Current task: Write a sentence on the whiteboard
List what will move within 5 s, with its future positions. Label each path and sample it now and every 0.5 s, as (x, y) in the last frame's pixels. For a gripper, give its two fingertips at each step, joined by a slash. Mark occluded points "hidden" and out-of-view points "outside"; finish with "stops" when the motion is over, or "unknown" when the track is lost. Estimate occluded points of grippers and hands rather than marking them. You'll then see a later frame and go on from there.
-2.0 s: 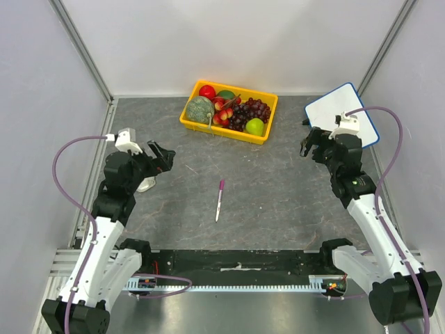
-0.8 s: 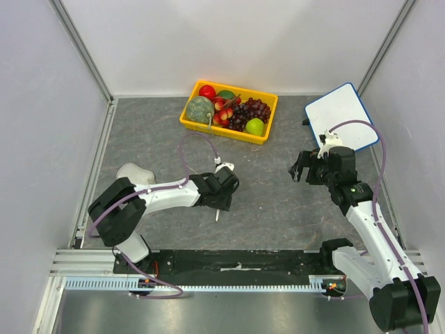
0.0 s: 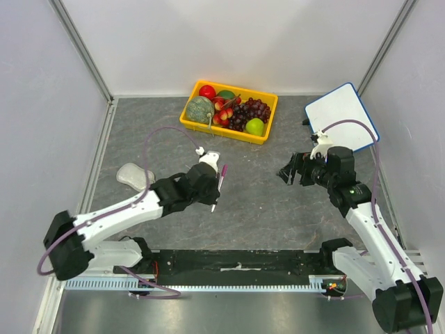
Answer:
white marker with magenta cap: (219, 189) (235, 189) (238, 192) (243, 187) (234, 185) (234, 196) (237, 198) (238, 199) (238, 199) (250, 188) (266, 181)
robot's left gripper: (218, 194)/(218, 194) (233, 195)/(233, 195) (236, 199)/(236, 199) (236, 200)/(241, 204) (234, 202)/(234, 202) (231, 214)/(231, 214) (234, 218)/(234, 218) (235, 218)/(235, 218) (234, 217)/(234, 217) (217, 197)/(228, 215) (217, 186)/(233, 196)
robot's right gripper: (277, 172)/(296, 170) (238, 186)/(245, 177) (234, 187)/(234, 187) (237, 182)/(237, 182) (238, 189)/(246, 178) (237, 197)/(238, 183) (237, 201)/(235, 190) (234, 204)/(233, 201) (233, 202)/(233, 202) (242, 190)/(242, 190) (264, 179)/(264, 179)

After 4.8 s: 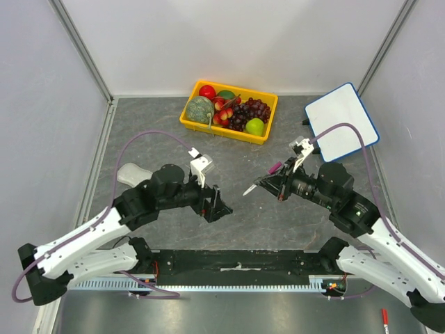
white marker with magenta cap: (262, 179) (271, 184) (274, 190) (273, 188) (265, 184) (254, 177) (241, 164) (227, 152) (222, 152) (220, 157) (222, 162)
robot's left gripper: (216, 194)/(231, 208) (232, 177)/(248, 184) (278, 152)/(292, 156) (291, 160)/(304, 165) (236, 131)/(249, 140) (235, 168)/(238, 182) (243, 192)/(243, 192) (227, 170)/(227, 170) (219, 169)/(219, 169) (217, 174)/(217, 174) (218, 180)/(218, 180)
robot's right gripper: (257, 180)/(257, 180) (266, 184)/(266, 184) (266, 191)/(266, 191) (266, 190)/(266, 190) (257, 184)/(257, 184) (248, 178)/(248, 178) (245, 176)/(245, 176) (245, 181)/(260, 170) (254, 169)/(277, 168) (288, 158)/(305, 168) (293, 157)/(302, 164)

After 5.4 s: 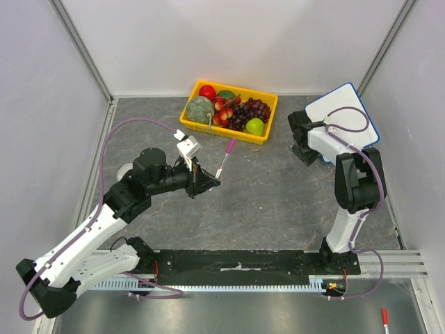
robot's right gripper: (299, 154)/(309, 163) (301, 153)/(311, 164) (308, 157)/(319, 170) (321, 162)/(331, 175) (318, 162)/(326, 173) (318, 158)/(327, 170) (325, 159)/(340, 177) (349, 146)/(367, 163) (345, 141)/(361, 156) (340, 139)/(354, 150) (337, 139)/(348, 148)

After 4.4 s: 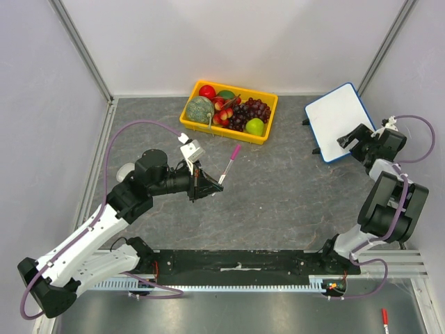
blue-framed whiteboard: (341, 122) (340, 121) (339, 120) (339, 120) (340, 122) (340, 127) (340, 128) (340, 128) (339, 128) stops
robot's right gripper: (340, 140)/(355, 152) (337, 139)/(348, 148) (340, 137)/(346, 143) (340, 138)/(345, 143) (340, 140)/(345, 145) (342, 144)/(347, 150) (344, 139)/(356, 150) (346, 143)/(351, 150) (345, 141)/(350, 147) (344, 143)/(350, 151) (342, 149)/(349, 156)

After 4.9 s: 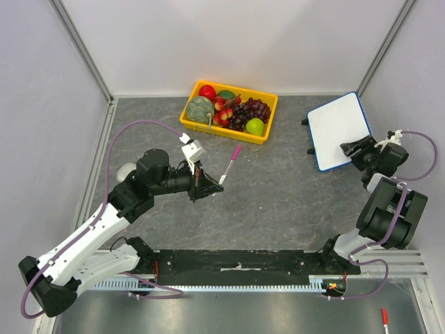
blue-framed whiteboard: (339, 131) (339, 130) (339, 129) (338, 132) (337, 135) (338, 133) (338, 131) (336, 130) (333, 129) (327, 127) (322, 127)
robot's right gripper: (343, 145)/(350, 153) (345, 150)/(347, 153) (343, 148)/(343, 148) (341, 153)/(341, 153) (337, 157)/(337, 157) (339, 150)/(341, 152) (337, 149)/(346, 160) (337, 144)/(341, 150) (331, 144)/(335, 148) (322, 148)/(326, 152) (311, 153)/(316, 157)

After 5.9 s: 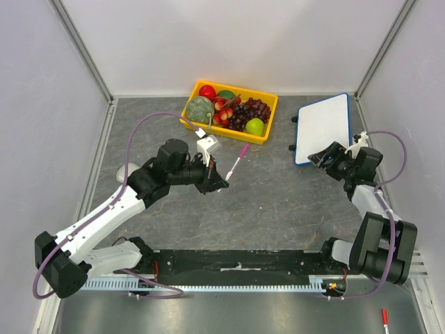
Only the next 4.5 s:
white marker with magenta cap: (234, 168) (232, 163) (229, 164) (225, 164) (223, 168) stops
robot's left gripper: (228, 183)/(228, 183) (226, 177)/(226, 177) (223, 179)/(223, 179) (219, 179)/(219, 179) (217, 184)/(217, 184) stops
robot's right gripper: (310, 157)/(322, 165) (296, 172)/(310, 180) (262, 157)/(276, 160) (272, 134)/(272, 134) (281, 142)/(281, 142) (279, 140)/(279, 140) (265, 123)/(286, 124) (298, 99)/(323, 99) (307, 114)/(330, 112) (307, 113)/(330, 112)

